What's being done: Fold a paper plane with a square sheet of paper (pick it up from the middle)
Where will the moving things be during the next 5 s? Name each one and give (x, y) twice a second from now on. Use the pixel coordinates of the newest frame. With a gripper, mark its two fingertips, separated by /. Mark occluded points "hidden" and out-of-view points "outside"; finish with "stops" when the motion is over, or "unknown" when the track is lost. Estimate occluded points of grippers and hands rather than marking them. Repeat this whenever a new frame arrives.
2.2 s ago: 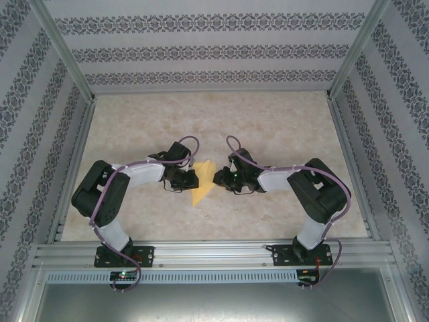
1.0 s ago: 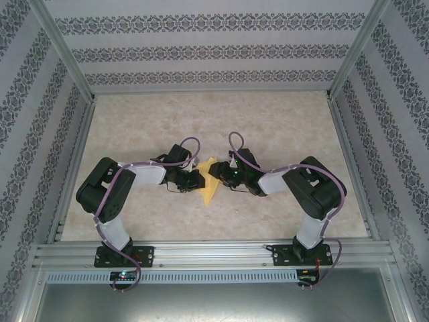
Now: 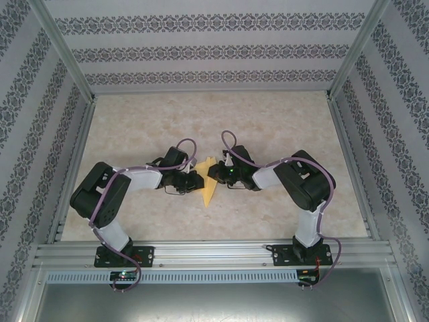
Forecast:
yellow folded paper: (206, 178) (228, 176) (248, 178) (224, 181) (215, 181) (214, 179) (215, 179) (217, 179) (218, 178) stops
robot's left gripper: (202, 188)/(205, 187) (190, 173)/(195, 172) (168, 172)/(175, 170) (158, 174)/(166, 171) (162, 177)/(170, 174) (183, 177)/(191, 175) (186, 177)/(193, 175) (186, 179)/(194, 176) (192, 178)/(200, 176) (194, 179)/(203, 176) (201, 179)/(210, 176)
robot's right gripper: (207, 174)/(208, 175) (216, 167)/(216, 167) (245, 161)/(245, 161) (216, 176)/(221, 173) (216, 169)/(224, 169) (221, 177)/(221, 177) (223, 178)/(223, 178) (226, 169)/(227, 170) (224, 180)/(224, 180) (225, 187)/(226, 187) (227, 189)/(227, 189)

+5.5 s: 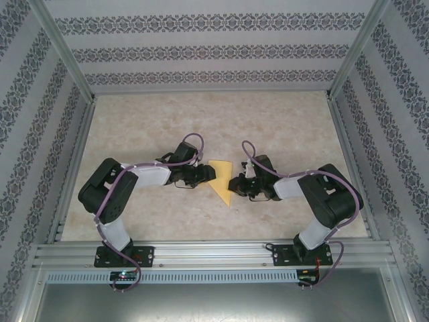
robot's left gripper: (207, 182)/(215, 178) (213, 178)/(220, 175) (217, 177)/(223, 174) (218, 174)/(219, 174) (208, 174)/(209, 174) stops
robot's right gripper: (227, 189)/(228, 189) (227, 189)/(227, 189) (227, 189)/(227, 189) (227, 188)/(227, 189) (220, 182)/(226, 183) (222, 184)/(230, 182) (212, 194)/(220, 188) (208, 197)/(214, 190) (209, 196)/(214, 190) (211, 192)/(213, 190) (211, 193)/(214, 190)

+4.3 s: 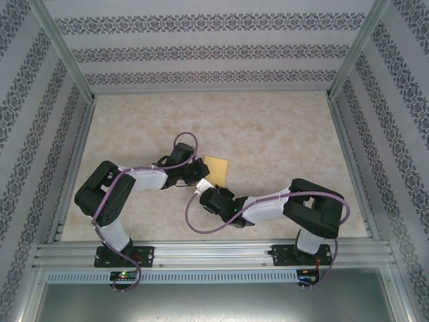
robot's left gripper: (208, 173)/(209, 173) (208, 173)/(209, 173) (208, 173)/(209, 172) (208, 173)/(210, 171) (195, 165)/(206, 159) (193, 174)/(205, 167) (207, 175)/(208, 173) (208, 173)/(209, 172) (208, 171)/(209, 171) (209, 171)/(209, 171) (199, 170)/(208, 164)
robot's right gripper: (210, 194)/(213, 190) (211, 192)/(214, 189) (211, 192)/(213, 190) (211, 190)/(211, 190) (216, 191)/(216, 191) (214, 192)/(214, 192) (215, 192)/(215, 192) (210, 195)/(215, 190) (211, 191)/(215, 187) (214, 188)/(214, 188) (219, 188)/(219, 188)

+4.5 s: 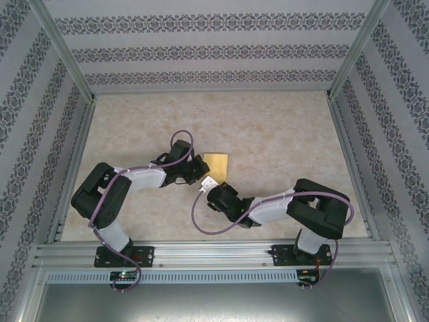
robot's left gripper: (208, 171)/(209, 171) (199, 170)/(208, 163) (195, 166)/(204, 160) (201, 175)/(212, 167) (207, 170)/(215, 164) (207, 172)/(212, 168) (209, 172)/(209, 172) (209, 172)/(209, 172) (209, 172)/(210, 172) (209, 172)/(210, 172) (204, 173)/(209, 169)
robot's right gripper: (214, 188)/(214, 188) (219, 188)/(219, 188) (222, 185)/(222, 185) (221, 186)/(221, 186) (220, 189)/(220, 189) (220, 189)/(220, 189) (220, 190)/(221, 189) (218, 193)/(222, 189) (217, 192)/(220, 188) stops

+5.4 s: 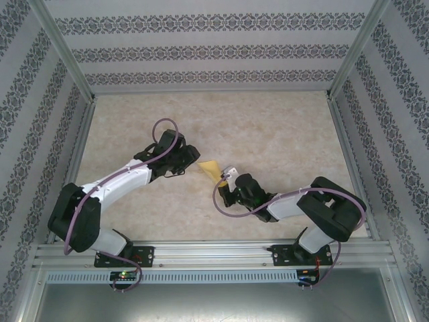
yellow folded paper: (212, 173) (214, 174) (216, 173) (218, 173) (219, 171) (219, 170) stops
robot's left gripper: (188, 163)/(197, 156) (189, 166)/(196, 161) (195, 167)/(201, 162) (206, 170)/(212, 166) (213, 166)/(218, 162) (216, 168)/(221, 164) stops
robot's right gripper: (219, 187)/(219, 187) (219, 187)/(219, 187) (220, 185)/(220, 185) (220, 183)/(220, 183) (222, 179)/(222, 179) (222, 178)/(222, 178) (223, 177)/(224, 178) (223, 179)/(226, 181) (223, 181)/(229, 180) (217, 187)/(225, 182) (221, 185)/(224, 182)

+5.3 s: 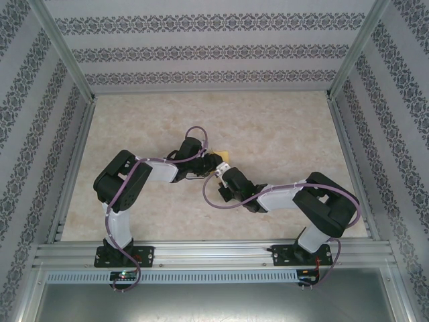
robot's right gripper: (223, 182)/(223, 182) (223, 184)/(223, 184) (223, 186)/(223, 186) (225, 187)/(225, 187) (228, 186)/(228, 186) (225, 186)/(225, 186) (227, 185)/(227, 185) (227, 184)/(227, 184) (227, 183)/(227, 183) (228, 184)/(229, 184) (231, 186)/(232, 187)

